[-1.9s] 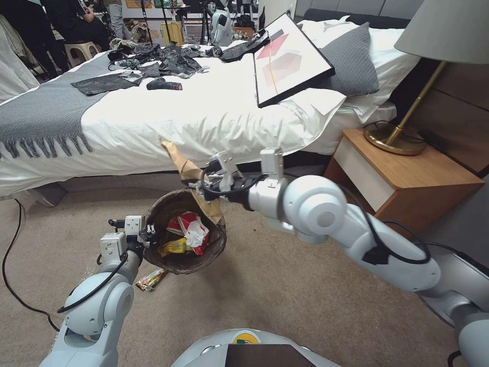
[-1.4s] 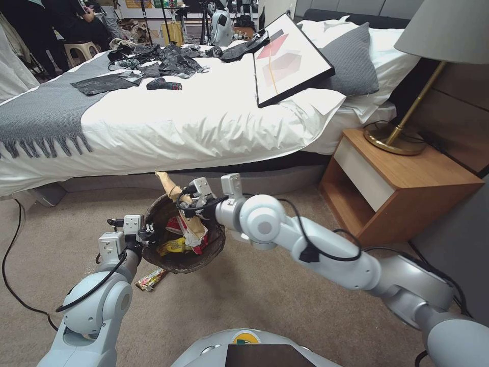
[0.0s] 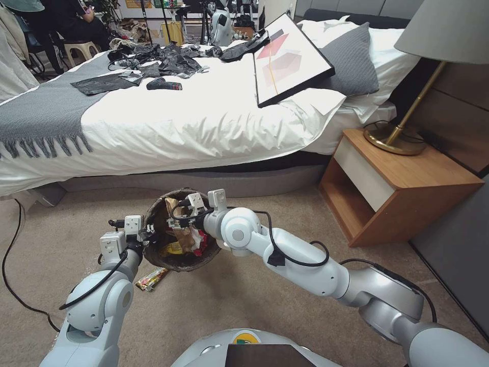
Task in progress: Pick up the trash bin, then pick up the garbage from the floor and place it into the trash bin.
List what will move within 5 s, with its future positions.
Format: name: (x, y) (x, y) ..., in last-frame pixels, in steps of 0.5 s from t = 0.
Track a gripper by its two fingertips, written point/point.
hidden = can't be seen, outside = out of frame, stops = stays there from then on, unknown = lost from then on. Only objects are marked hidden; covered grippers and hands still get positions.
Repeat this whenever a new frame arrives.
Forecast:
brown paper bag: (181, 228) (179, 238) (176, 238) (174, 239) (174, 241) (174, 242) stops
long foil snack wrapper: (155, 277) (155, 277) (155, 277) (155, 277) (155, 277) (155, 277) (174, 267) (193, 258) (212, 248) (231, 248) (249, 247)
robot's right gripper: (177, 221)/(159, 227) (184, 221)/(156, 230) (188, 212)/(160, 221) (193, 198)/(163, 207) (248, 150)/(220, 155) (336, 163)/(304, 164) (344, 188)/(310, 189) (339, 190)/(306, 192) (336, 192)/(304, 194) stops

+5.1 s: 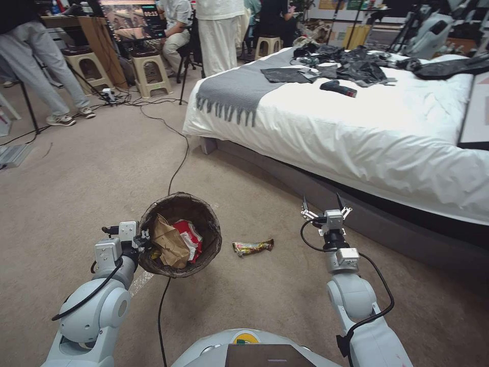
long foil snack wrapper: (253, 247) (259, 248) (264, 248) stops
robot's left gripper: (147, 221)/(147, 221) (147, 222)/(147, 222) (149, 223)/(149, 223) (150, 226)/(150, 226) (151, 228)/(151, 228) stops
robot's right gripper: (336, 193)/(304, 196) (336, 194)/(304, 196) (334, 194)/(302, 196) (307, 179)/(281, 187) (274, 201)/(253, 203) (264, 223)/(243, 222) (268, 230)/(247, 228) (272, 237)/(251, 241) (281, 247)/(265, 262) (274, 245)/(261, 264) (279, 237)/(268, 255)

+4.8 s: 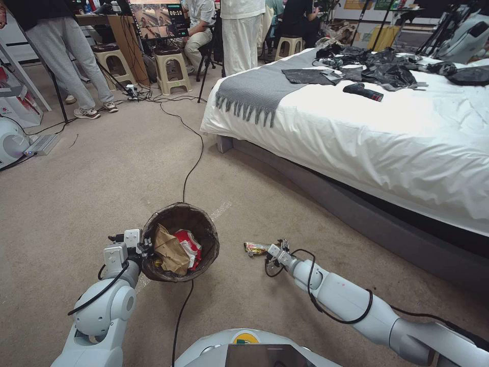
long foil snack wrapper: (264, 248) (263, 248) (261, 248) (259, 250) (258, 252) (261, 245) (269, 216) (261, 189) (219, 188) (191, 195) (183, 213)
robot's right gripper: (278, 240)/(266, 258) (277, 236)/(265, 254) (270, 236)/(259, 255) (258, 244)/(250, 259) (256, 250)/(254, 254) (262, 247)/(262, 247) (267, 210)/(267, 210) (247, 179)/(246, 179) (201, 177)/(201, 177) (175, 192)/(175, 192) (171, 212)/(171, 212)

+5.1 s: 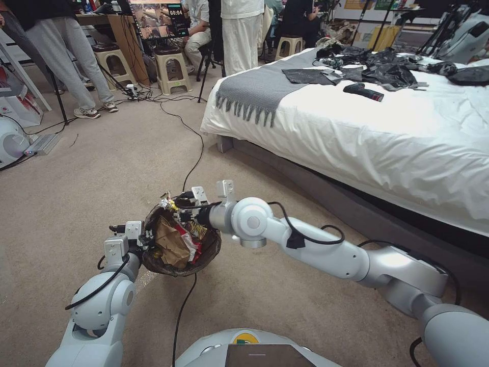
long foil snack wrapper: (182, 216) (176, 223) (170, 229) (165, 233) (167, 230) stops
robot's right gripper: (169, 215)/(169, 215) (163, 223)/(163, 223) (172, 222)/(159, 225) (179, 209)/(151, 214) (229, 159)/(203, 160) (321, 141)/(292, 142) (378, 187)/(341, 185) (375, 192)/(337, 191) (370, 191)/(333, 191) (365, 192)/(329, 192) (363, 192)/(327, 192)

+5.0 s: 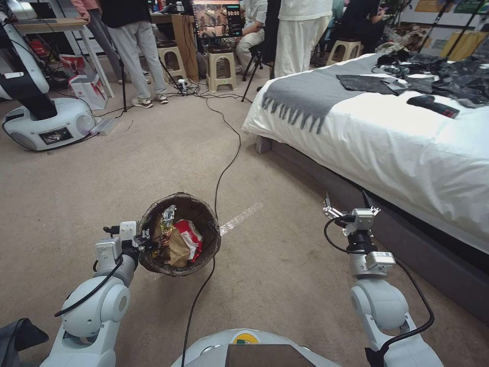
trash bin with dark liner: (180, 234) (179, 235) (179, 236) (179, 236) (185, 229) (191, 224) (196, 219) (202, 213) (206, 209) (206, 208) (203, 213)
brown paper bag: (172, 245) (171, 245) (171, 246) (172, 246) (179, 241) (186, 232) (192, 224) (199, 215) (202, 209) (202, 207) (201, 212)
long foil snack wrapper: (166, 229) (165, 229) (165, 230) (166, 230) (172, 223) (178, 217) (183, 212) (189, 206) (193, 200) (194, 198) (193, 205)
robot's left gripper: (148, 222)/(148, 222) (147, 222)/(147, 222) (147, 223)/(147, 222) (148, 222)/(148, 222) (154, 217)/(154, 217) (164, 207)/(164, 207) (173, 203)/(173, 203) (179, 202)/(179, 202) (183, 196)/(183, 196) (183, 194)/(187, 193) (174, 193)/(190, 187)
robot's right gripper: (363, 192)/(327, 192) (362, 193)/(327, 193) (360, 195)/(325, 194) (359, 195)/(324, 194) (357, 196)/(323, 196) (344, 194)/(312, 195) (335, 199)/(304, 200) (340, 202)/(308, 203) stops

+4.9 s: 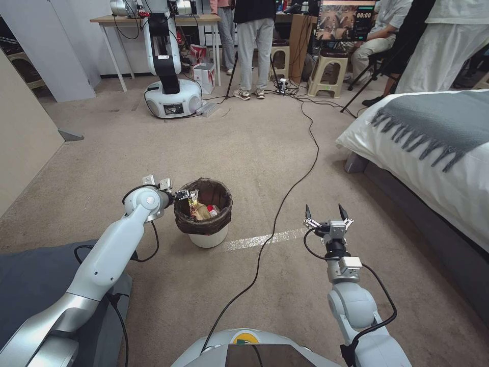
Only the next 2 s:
robot's left gripper: (177, 195)/(191, 190) (146, 176)/(174, 174) (100, 189)/(138, 184) (101, 222)/(138, 214) (99, 235)/(137, 227)
robot's right gripper: (338, 205)/(307, 205) (344, 201)/(312, 200) (351, 203)/(318, 199) (351, 225)/(318, 219) (343, 230)/(311, 227)

